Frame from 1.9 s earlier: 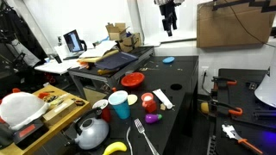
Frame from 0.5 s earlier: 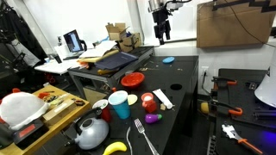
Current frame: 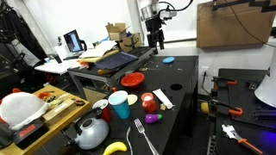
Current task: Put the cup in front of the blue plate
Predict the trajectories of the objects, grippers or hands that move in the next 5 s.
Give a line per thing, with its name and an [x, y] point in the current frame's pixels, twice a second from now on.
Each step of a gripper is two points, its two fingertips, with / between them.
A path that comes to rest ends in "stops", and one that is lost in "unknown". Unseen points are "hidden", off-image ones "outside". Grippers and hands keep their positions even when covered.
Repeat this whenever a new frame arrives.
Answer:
gripper: [162, 50]/[156, 54] [158, 60]/[154, 65] [155, 68]/[156, 74] [151, 76]/[157, 81] [150, 83]/[159, 87] [149, 88]/[160, 92] [147, 88]/[159, 91] [146, 86]/[158, 89] [146, 87]/[158, 90] [142, 90]/[154, 95] [139, 99]/[153, 103]

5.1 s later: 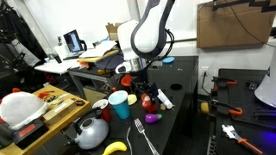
small coral cup with white inside: [147, 99] [147, 99] [145, 100] [144, 99] [145, 90] [146, 84] [152, 80] [157, 76] [162, 72] [163, 69] [164, 68]
gripper: [139, 99]/[153, 104] [141, 97]/[155, 100] [142, 101]/[151, 103] [141, 100]/[150, 102] [143, 90]/[150, 92] [145, 83]/[150, 86] [149, 80]/[151, 83] [157, 76]/[157, 79] [163, 71]/[163, 75] stops

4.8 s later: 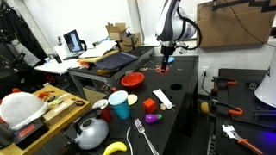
small coral cup with white inside: [163, 69] [167, 67] [171, 64] [176, 61] [181, 59] stops
gripper: [164, 69]/[163, 73] [165, 69]/[164, 73] [172, 63]/[170, 66] [178, 59]/[175, 63] [182, 57]/[179, 61] [183, 57]/[180, 60] [185, 52]/[179, 57] [182, 45]/[175, 51] [177, 43]/[170, 49] [165, 45]/[159, 51] [157, 49]/[152, 55]

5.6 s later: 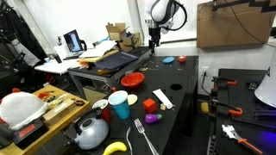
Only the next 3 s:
gripper: [157, 46]/[153, 52] [156, 42]/[152, 49] [156, 39]/[152, 45] [158, 36]/[154, 42] [158, 36]/[154, 41] stops

